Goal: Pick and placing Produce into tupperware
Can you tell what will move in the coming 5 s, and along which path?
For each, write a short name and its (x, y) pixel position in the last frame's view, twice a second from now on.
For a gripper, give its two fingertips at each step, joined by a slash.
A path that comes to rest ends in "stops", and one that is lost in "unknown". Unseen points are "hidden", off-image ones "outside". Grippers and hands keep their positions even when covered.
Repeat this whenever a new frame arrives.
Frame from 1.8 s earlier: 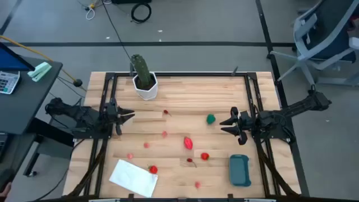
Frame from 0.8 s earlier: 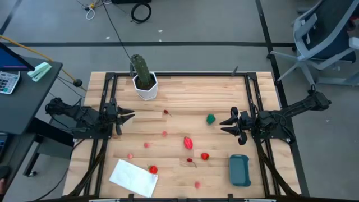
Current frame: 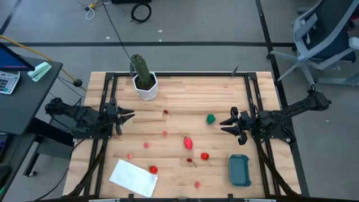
robot's right gripper: (221, 129)/(220, 124) (221, 129)/(220, 124) (221, 129)/(220, 124) (222, 127)/(221, 121) (220, 129)/(219, 124) (221, 124)/(221, 115) (213, 120)/(211, 111) (223, 120)/(218, 112) (218, 126)/(213, 118) (216, 124)/(210, 117) (215, 123)/(209, 116)

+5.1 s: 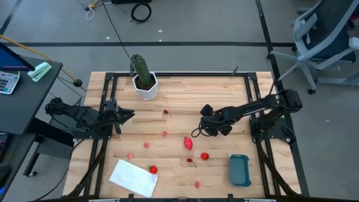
green toy pepper: hidden hidden hidden hidden hidden hidden (234, 155) (238, 167) (240, 171) stops
robot's right gripper: (215, 122)/(209, 116) (215, 121)/(209, 115) (214, 122)/(209, 115) (213, 122)/(210, 115) (216, 120)/(214, 113) (227, 142)/(225, 134) (238, 162)/(239, 154) (242, 175)/(242, 166) (242, 175)/(241, 164) (238, 172)/(238, 161) (221, 150)/(223, 138)

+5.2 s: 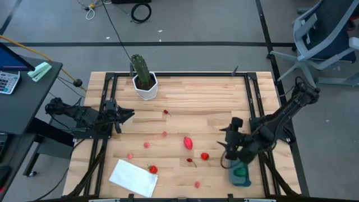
red toy strawberry: (205, 157) (205, 157) (205, 157) (205, 157) (205, 157) (205, 157) (205, 157) (205, 156) (210, 160) (219, 168) (233, 164)
robot's left gripper: (134, 110)/(135, 113) (133, 107)/(133, 109) (128, 94)/(129, 102) (158, 114)/(159, 123) (174, 117)/(175, 126) (171, 116)/(172, 124) stops
robot's right gripper: (217, 141)/(219, 130) (212, 129)/(216, 119) (208, 128)/(214, 118) (208, 128)/(213, 118) (207, 142)/(210, 132) (215, 160)/(215, 150) (212, 164)/(213, 155) (212, 161)/(212, 158) (213, 161)/(213, 160) (227, 170)/(227, 170) (240, 164)/(240, 164)

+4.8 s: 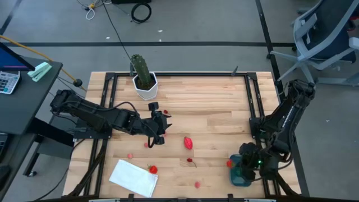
red toy strawberry: (231, 164) (237, 164) (237, 164) hidden (240, 162) stops
red toy tomato: (153, 169) (153, 169) (153, 169) (153, 169) (153, 169) (153, 169) (153, 169) (153, 169) (153, 169) (154, 167) (158, 163)
robot's left gripper: (171, 117)/(172, 124) (171, 117)/(172, 124) (171, 117)/(172, 124) (171, 117)/(172, 124) (166, 118)/(168, 125) (157, 142)/(159, 148) (147, 164)/(151, 169) (147, 164)/(150, 169) (150, 164)/(150, 165) (153, 163)/(153, 164) (158, 158)/(158, 158)
robot's right gripper: (237, 166)/(237, 165) (242, 166)/(242, 166) (241, 166)/(242, 166) (238, 164)/(239, 163) (237, 166)/(240, 163) (232, 156)/(233, 152) (227, 147)/(228, 143) stops

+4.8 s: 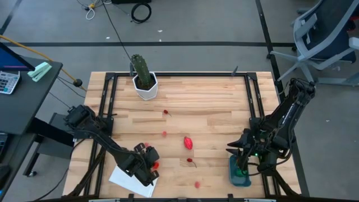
red toy tomato: (155, 165) (164, 161) (173, 157) (187, 153) (205, 150) (223, 150) (238, 166) (238, 171) (238, 177) (237, 180) (237, 180)
robot's left gripper: (155, 160)/(156, 160) (163, 158)/(163, 158) (171, 155)/(171, 155) (192, 144)/(192, 144) (205, 141)/(205, 141) (228, 154)/(228, 154) (238, 166)/(238, 166) (236, 166)/(236, 166) (233, 166)/(233, 168) (231, 155)/(232, 159) (194, 126)/(194, 131)
robot's right gripper: (226, 149)/(227, 145) (226, 149)/(227, 145) (226, 149)/(227, 145) (227, 146)/(228, 141) (232, 129)/(233, 126) (233, 127)/(234, 124) (233, 127)/(234, 124) (233, 127)/(234, 124) (233, 128)/(234, 124) (233, 131)/(234, 128) (230, 142)/(231, 138)

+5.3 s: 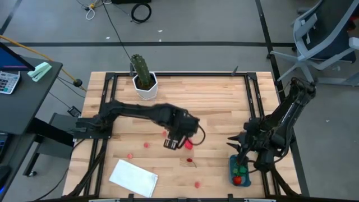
pink oval toy fruit: (188, 143) hidden hidden hidden hidden hidden hidden hidden (175, 138) stops
robot's left gripper: (182, 130)/(180, 136) (188, 135)/(183, 142) (190, 137)/(185, 143) (192, 141)/(186, 147) (191, 140)/(184, 147) (187, 136)/(183, 143) (184, 133)/(181, 141) (182, 135)/(180, 142) (178, 135)/(177, 144) (175, 135)/(174, 144) (178, 136)/(177, 145)

